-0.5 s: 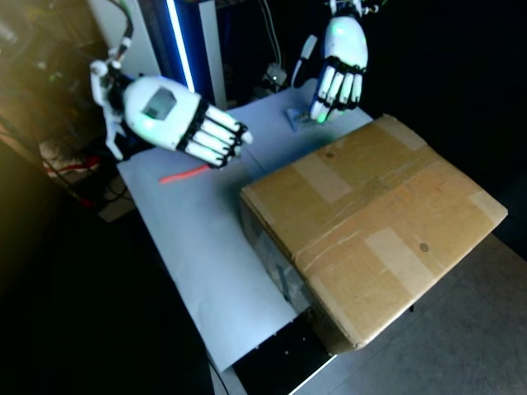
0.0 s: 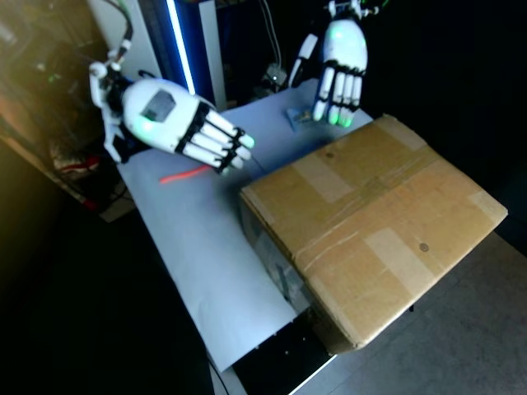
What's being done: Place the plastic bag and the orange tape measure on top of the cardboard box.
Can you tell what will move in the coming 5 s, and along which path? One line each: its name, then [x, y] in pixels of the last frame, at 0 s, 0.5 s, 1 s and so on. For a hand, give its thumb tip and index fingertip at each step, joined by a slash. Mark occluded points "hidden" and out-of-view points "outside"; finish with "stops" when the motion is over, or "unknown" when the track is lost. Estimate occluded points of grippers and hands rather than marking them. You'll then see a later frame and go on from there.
orange tape measure: [224, 149] [224, 149] [224, 149] [222, 147] [221, 147] [221, 147] [229, 136] [234, 119] [249, 103] [271, 105] [305, 131]
small plastic bag: [301, 118] [301, 118] [301, 118] [301, 118] [310, 118] [313, 118] [326, 113] [343, 92] [367, 66] [403, 59] [432, 81]
left robot hand: [214, 120]/[251, 144] [216, 124]/[251, 151] [218, 128]/[250, 158] [219, 137]/[248, 165] [219, 142]/[237, 169] [220, 142]/[238, 168] [230, 130]/[247, 156] [242, 111]/[257, 138] [261, 95]/[271, 123] [287, 95]/[297, 124] [323, 120]/[335, 149]
right robot hand: [291, 86]/[317, 119] [289, 93]/[310, 126] [288, 101]/[303, 133] [293, 108]/[297, 138] [301, 116]/[308, 132] [303, 115]/[306, 132] [316, 111]/[320, 128] [329, 86]/[334, 100] [351, 61]/[356, 74] [384, 57]/[393, 67] [409, 81]/[419, 92]

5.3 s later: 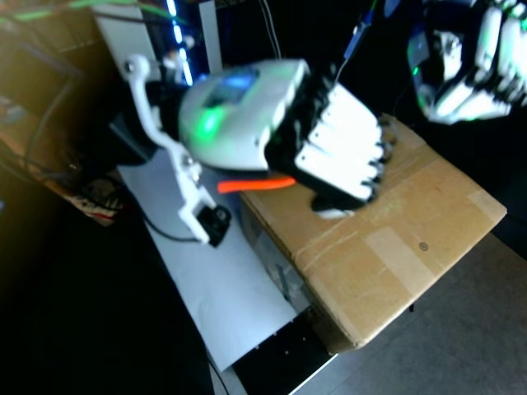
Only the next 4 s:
orange tape measure: [331, 158] [350, 177] [339, 187] [330, 195] [326, 187] [321, 177] stops
small plastic bag: [445, 104] [422, 158] [412, 166] [404, 171] [402, 162] [403, 160] stops
left robot hand: [350, 144]/[363, 170] [371, 161]/[385, 189] [361, 170]/[375, 198] [353, 175]/[370, 205] [353, 169]/[385, 202] [347, 158]/[386, 194] [336, 128]/[387, 159] [288, 56]/[350, 75] [259, 12]/[328, 25]
right robot hand: [424, 107]/[436, 116] [397, 146]/[408, 167] [388, 158]/[401, 179] [378, 166]/[397, 189] [365, 159]/[403, 191] [363, 151]/[406, 179] [371, 132]/[426, 150] [386, 95]/[451, 87] [395, 72]/[467, 49]

